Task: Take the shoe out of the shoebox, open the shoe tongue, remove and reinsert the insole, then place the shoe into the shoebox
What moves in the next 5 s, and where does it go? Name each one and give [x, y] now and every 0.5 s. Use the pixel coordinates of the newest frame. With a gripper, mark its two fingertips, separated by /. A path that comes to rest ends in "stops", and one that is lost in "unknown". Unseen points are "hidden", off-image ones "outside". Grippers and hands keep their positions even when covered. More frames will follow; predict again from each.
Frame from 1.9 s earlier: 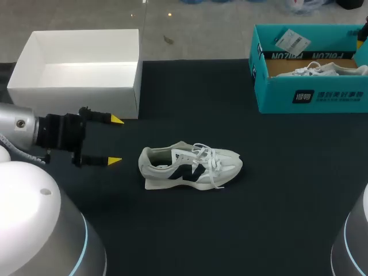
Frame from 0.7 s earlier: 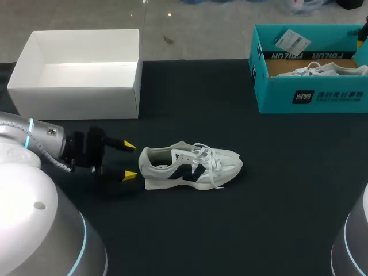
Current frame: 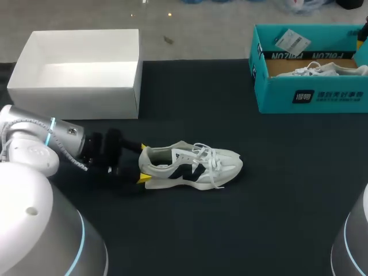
robot's left gripper: [150, 156]/[149, 178] [156, 156]/[155, 179] stops
robot's right gripper: [358, 48]/outside [358, 48]/outside [358, 48]/outside [358, 48]/outside [358, 48]/outside [351, 54]/outside [334, 70]/[365, 78] [306, 95]/[338, 102] [275, 123]/[307, 127] [272, 125]/[303, 128] [235, 132]/[267, 137]

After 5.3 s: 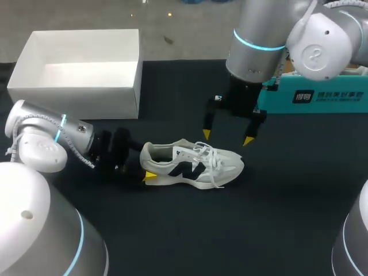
robot's right gripper: [211, 138]/[244, 143] [183, 142]/[216, 148] [177, 146]/[210, 146] [159, 147]/[191, 146] [165, 151]/[194, 147] [175, 155]/[202, 150] [190, 148]/[203, 145] [201, 149]/[207, 148] [221, 141]/[222, 141] [235, 155]/[236, 155] [232, 161]/[238, 162]

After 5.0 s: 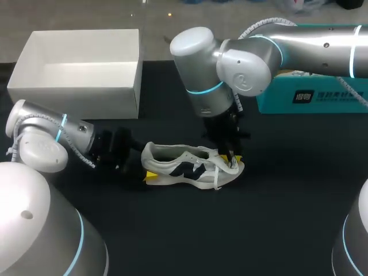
robot's right gripper: [232, 161]/[238, 162] [210, 144]/[238, 146] [190, 129]/[222, 128] [172, 139]/[202, 126] [172, 145]/[192, 123] [187, 153]/[191, 126] [185, 149]/[186, 137] [182, 141]/[182, 141] [174, 146]/[174, 146] [178, 150]/[178, 150] [186, 162]/[186, 162]

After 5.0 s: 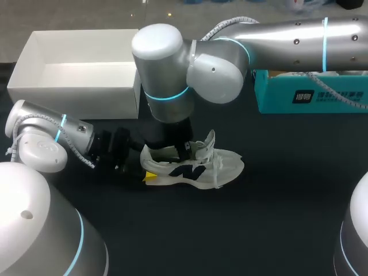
robot's right gripper: [186, 162]/[186, 162] [183, 167]/[183, 167] [180, 165]/[180, 165] [182, 166]/[182, 166] [182, 164]/[182, 164] [184, 165]/[184, 165] [183, 163]/[183, 163] [185, 169]/[186, 162] [185, 173]/[186, 166] [185, 170]/[185, 169] [186, 170]/[186, 170]

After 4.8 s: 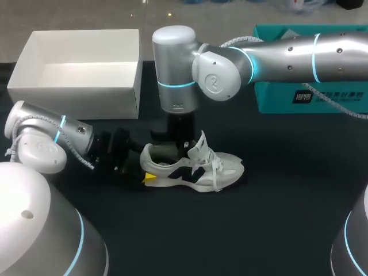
black insole with white logo: [193, 171] [193, 168] [190, 162] [187, 162] [183, 161] [184, 161] [185, 161] [172, 149] [168, 137] [164, 125] [160, 113]
robot's right gripper: [186, 171]/[186, 170] [187, 164]/[187, 164] [187, 154]/[187, 153] [186, 152]/[186, 151] [176, 153]/[176, 153] [180, 158]/[180, 150] [181, 156]/[181, 155] [171, 145]/[171, 144] [161, 125]/[161, 124] [163, 118]/[162, 117] [163, 118]/[163, 118]

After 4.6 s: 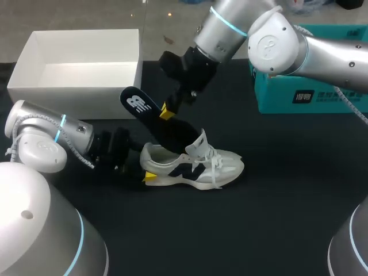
black insole with white logo: [163, 123] [159, 110] [165, 98] [188, 85] [207, 78] [221, 81] [234, 85] [252, 92] [256, 100] [257, 107] [257, 112]
robot's right gripper: [163, 118]/[162, 118] [163, 118]/[163, 118] [157, 82]/[157, 82] [185, 70]/[185, 70] [211, 72]/[211, 72] [227, 75]/[227, 75] [235, 83]/[235, 83] [257, 86]/[257, 86] [260, 95]/[260, 95] [265, 102]/[265, 102] [267, 107]/[267, 107]

